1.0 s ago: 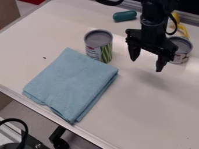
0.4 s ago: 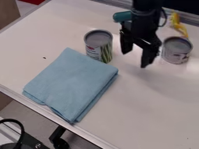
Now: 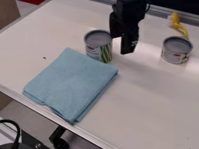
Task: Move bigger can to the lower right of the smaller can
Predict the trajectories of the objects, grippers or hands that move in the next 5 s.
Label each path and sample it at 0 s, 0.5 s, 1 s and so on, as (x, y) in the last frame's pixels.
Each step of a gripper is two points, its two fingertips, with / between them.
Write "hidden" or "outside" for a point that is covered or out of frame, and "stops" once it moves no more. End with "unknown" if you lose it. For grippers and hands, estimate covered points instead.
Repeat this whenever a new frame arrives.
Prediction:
green bean can: (99, 46) (99, 46) (99, 46) (99, 45) (99, 45) (112, 46) (125, 51) (139, 60) (152, 67) (163, 70) (175, 73)
black robot gripper: (114, 38)/(124, 54) (90, 28)/(90, 42) (81, 29)/(78, 43) (81, 26)/(77, 39) (81, 29)/(76, 41) (95, 35)/(91, 49) (109, 43)/(105, 58) (121, 52)/(117, 69) (133, 58)/(129, 75) (143, 59)/(141, 76) (154, 60)/(153, 77)

